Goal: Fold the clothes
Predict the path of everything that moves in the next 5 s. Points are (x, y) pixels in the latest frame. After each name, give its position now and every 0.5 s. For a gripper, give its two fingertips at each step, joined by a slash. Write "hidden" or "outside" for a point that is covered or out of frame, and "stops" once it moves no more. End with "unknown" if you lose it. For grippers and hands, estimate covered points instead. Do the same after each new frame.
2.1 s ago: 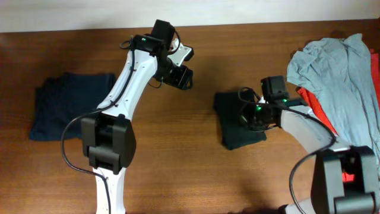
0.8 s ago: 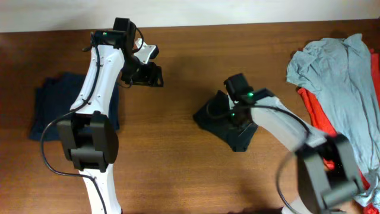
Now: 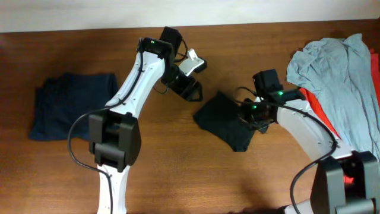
small black folded garment: (227, 121) (227, 121) (221, 119) (225, 123) (227, 125) (229, 126) (234, 128) stops
robot's left gripper: (186, 89)/(200, 98) (156, 92)/(171, 95) (149, 90)/(164, 92) (160, 88)/(175, 91) (185, 105)/(202, 108) (206, 117)/(222, 122) (214, 127)/(215, 127) (215, 124)/(215, 124) (206, 128)/(213, 128) (201, 123)/(217, 120) (216, 126)/(223, 124)
robot's right gripper: (239, 121)/(239, 122) (220, 120)/(220, 120) (215, 126)/(215, 126) (219, 130)/(226, 130) (247, 116)/(266, 124) (250, 116)/(268, 124) (251, 116)/(268, 124) (247, 126)/(247, 126) (233, 128)/(233, 128) stops

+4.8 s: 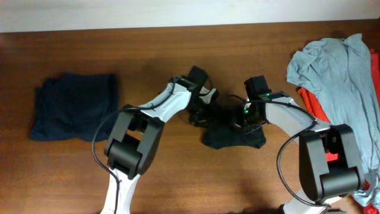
small black folded garment: (233, 127) (231, 126) (218, 121) (165, 86) (108, 89) (83, 91) (81, 93) (81, 95) (92, 103) (103, 110) (84, 100)
robot's left gripper: (212, 125)/(225, 123) (217, 126)/(218, 126) (201, 116)/(202, 116) (149, 86)/(150, 85) (82, 91)/(83, 90) (55, 106)/(56, 105) (58, 106)/(59, 105) (77, 95)/(79, 95) (93, 102)/(94, 102) (91, 115)/(92, 115) (71, 104)/(72, 104)
robot's right gripper: (232, 128)/(232, 128) (232, 128)/(232, 128) (255, 116)/(255, 116) (261, 116)/(261, 117) stops

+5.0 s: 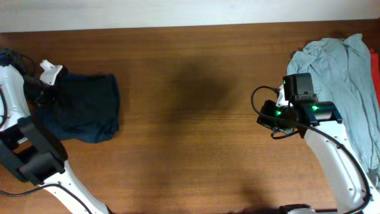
robot's left gripper: (70, 103)/(71, 103) (54, 103)/(71, 103) (22, 96)/(47, 85) (65, 79)/(65, 79) (62, 91)/(62, 91) (50, 72)/(55, 70) (106, 79)/(108, 78) (107, 67)/(118, 68) (90, 81)/(130, 85) stops
robot's right gripper: (262, 119)/(262, 119) (262, 121)/(262, 121) (262, 121)/(262, 121) (264, 123)/(264, 123) (265, 123)/(265, 123) (265, 124)/(265, 124) (263, 123)/(267, 124) (269, 99)/(275, 100) (280, 94)/(315, 95) (279, 96)/(314, 97) (277, 108)/(311, 110)

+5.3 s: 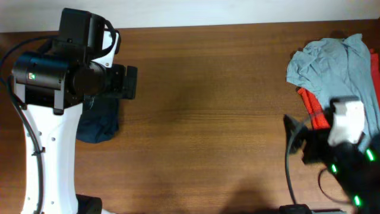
robot's left gripper: (90, 81)/(130, 85) (90, 81)/(130, 86) (90, 81)/(130, 86) (90, 81)/(130, 86) (90, 81)/(130, 86) (90, 77)/(130, 82) (87, 73)/(130, 82) (93, 127)/(130, 136) (103, 141)/(137, 149) (108, 145)/(139, 153) (111, 147)/(141, 155)
robot's right gripper: (286, 118)/(326, 113) (267, 144)/(300, 136) (259, 151)/(289, 143) (257, 153)/(285, 146) stops

